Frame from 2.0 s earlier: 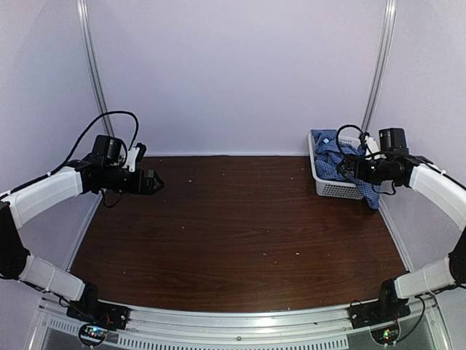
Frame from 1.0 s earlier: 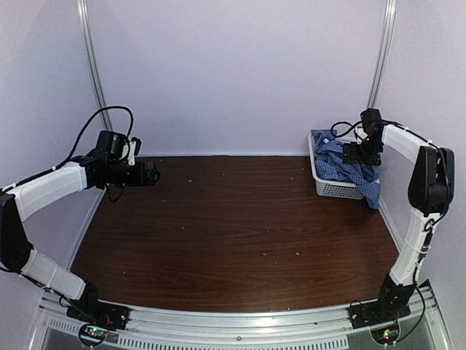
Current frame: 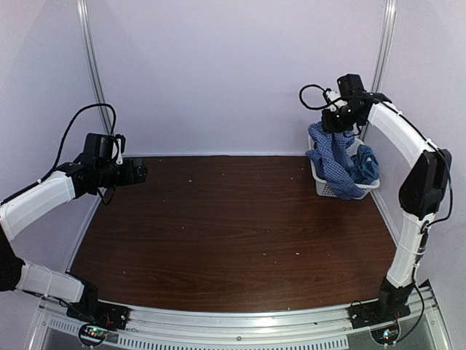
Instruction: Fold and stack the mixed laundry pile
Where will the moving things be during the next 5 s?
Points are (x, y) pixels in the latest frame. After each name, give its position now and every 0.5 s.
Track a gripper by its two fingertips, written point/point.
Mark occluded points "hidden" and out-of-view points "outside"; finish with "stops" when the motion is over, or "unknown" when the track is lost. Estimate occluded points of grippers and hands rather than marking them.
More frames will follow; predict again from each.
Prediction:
blue checked shirt: (333, 159) (247, 152) (230, 204) (243, 242) (243, 242) (243, 242) (242, 242) (237, 237) (225, 213) (212, 180) (218, 183)
teal garment: (349, 167) (349, 167) (349, 167) (349, 167) (353, 166) (359, 166) stops
robot's left gripper: (122, 175)/(148, 170) (123, 172)/(148, 167) (127, 171)/(151, 168) (163, 190)/(185, 195) (187, 215)/(208, 224) (210, 227)/(222, 232) (215, 214)/(215, 214) (198, 198)/(198, 198) (155, 151)/(155, 151) (125, 105)/(125, 105) (104, 104)/(104, 103)
robot's right gripper: (323, 127)/(323, 127) (257, 76)/(258, 76) (246, 144)/(267, 139) (265, 191)/(288, 185) (284, 186)/(307, 187) (289, 183)/(311, 183) (248, 226)/(267, 221) (252, 232)/(252, 232) (299, 134)/(299, 134) (360, 99)/(360, 99) (383, 95)/(383, 95)

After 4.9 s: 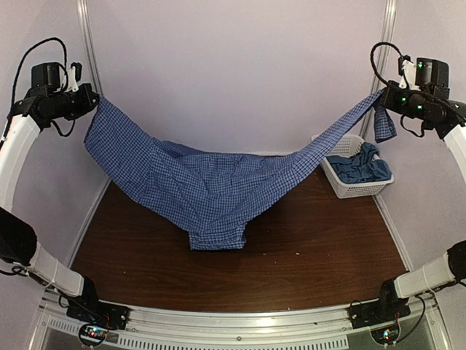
blue checked shirt: (211, 179) (237, 194) (255, 205) (257, 209) (255, 214) (253, 214) (250, 211) (248, 209) (235, 217) (232, 219) (231, 219)
robot's left gripper: (102, 99)/(102, 99) (136, 132)/(136, 132) (223, 135)/(223, 135) (226, 162)/(232, 163) (179, 176)/(191, 173) (187, 177)/(202, 174) (192, 186)/(193, 186) (147, 181)/(148, 181) (123, 219)/(124, 219) (141, 202)/(157, 202) (183, 227)/(194, 227)
robot's right gripper: (382, 94)/(382, 94) (369, 114)/(369, 114) (340, 121)/(340, 121) (301, 115)/(312, 117) (279, 181)/(300, 179) (250, 240)/(270, 235) (243, 257)/(262, 251) (272, 250)/(291, 244) (291, 243)/(310, 235) (271, 240)/(288, 233) (276, 257)/(291, 251)

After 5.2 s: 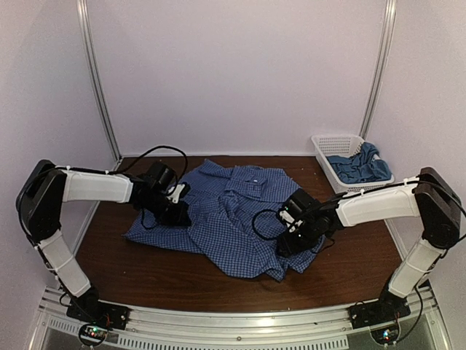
blue checked shirt: (231, 219) (232, 220) (240, 238) (239, 240) (235, 238) (230, 239) (225, 239) (221, 239) (224, 243) stops
robot's left gripper: (190, 224)/(190, 224) (171, 216)/(171, 216) (214, 272)/(217, 278) (181, 194)/(193, 195) (160, 226)/(167, 225) (141, 244)/(150, 242) (158, 210)/(167, 208) (145, 219)/(152, 218) (134, 227)/(146, 224) (181, 178)/(190, 176) (200, 186)/(210, 183)
robot's right gripper: (278, 253)/(293, 248) (295, 244)/(310, 240) (302, 241)/(317, 238) (298, 232)/(313, 228) (291, 224)/(305, 219) (288, 223)/(303, 218) (270, 237)/(286, 230) (278, 241)/(293, 236) (282, 243)/(297, 238) (263, 198)/(278, 194) (258, 190)/(272, 186)

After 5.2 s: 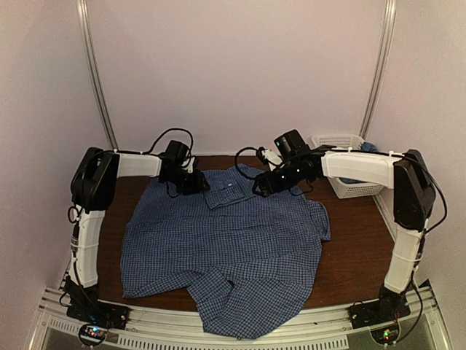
robot's left gripper: (201, 191)/(210, 189) (215, 184)/(216, 184) (221, 170)/(221, 170) (224, 169)/(224, 168) (222, 167)/(226, 163) (163, 164)/(178, 153) (146, 149)/(164, 152) (139, 163)/(155, 169) (129, 167)/(145, 165) (144, 199)/(154, 195) (152, 201)/(158, 197)
robot's right gripper: (253, 191)/(269, 186) (240, 188)/(257, 181) (221, 183)/(239, 176) (219, 183)/(236, 178) (236, 181)/(237, 181) (259, 154)/(260, 154) (280, 156)/(280, 156) (301, 145)/(301, 145) (314, 190)/(314, 190) (305, 203)/(305, 203) (305, 195)/(305, 195)

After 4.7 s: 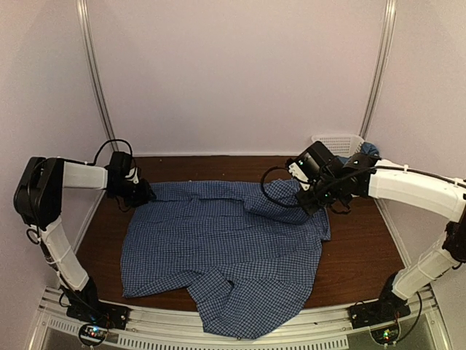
robot's left gripper: (148, 201)/(156, 197) (152, 201)/(159, 197) (156, 197)/(156, 197) (155, 193)/(155, 193) (149, 181)/(149, 181) (143, 174)/(144, 174) (140, 197)/(140, 197) (142, 224)/(143, 224) (136, 211)/(149, 206) (143, 193)/(157, 189) (138, 201)/(152, 197)
robot's right gripper: (304, 199)/(305, 198) (305, 193)/(305, 193) (306, 192)/(307, 192) (308, 189)/(308, 189) (310, 178)/(310, 178) (315, 146)/(315, 146) (315, 170)/(315, 170) (313, 198)/(313, 198) (298, 189)/(298, 189) (271, 195)/(271, 195) (240, 223)/(240, 223)

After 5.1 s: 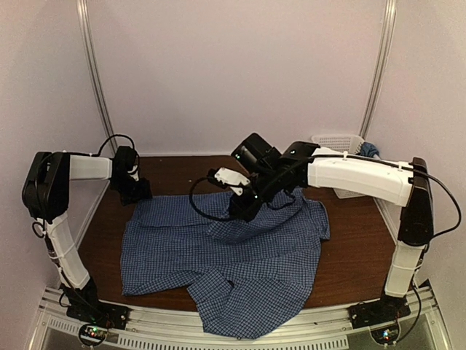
robot's left gripper: (138, 201)/(152, 197) (139, 189)/(154, 185) (144, 186)/(159, 183) (169, 185)/(184, 187) (225, 223)/(233, 235) (244, 246)/(249, 261) (253, 247)/(257, 263) (255, 254)/(255, 255) (252, 218)/(253, 219) (190, 187)/(191, 187) (164, 197)/(164, 197)
robot's right gripper: (230, 213)/(230, 213) (232, 209)/(232, 209) (240, 206)/(240, 206) (250, 272)/(255, 255) (273, 218)/(292, 203) (291, 201)/(311, 193) (296, 197)/(315, 190) (298, 198)/(316, 191) (300, 196)/(319, 191) (291, 189)/(310, 185) (284, 200)/(302, 196)

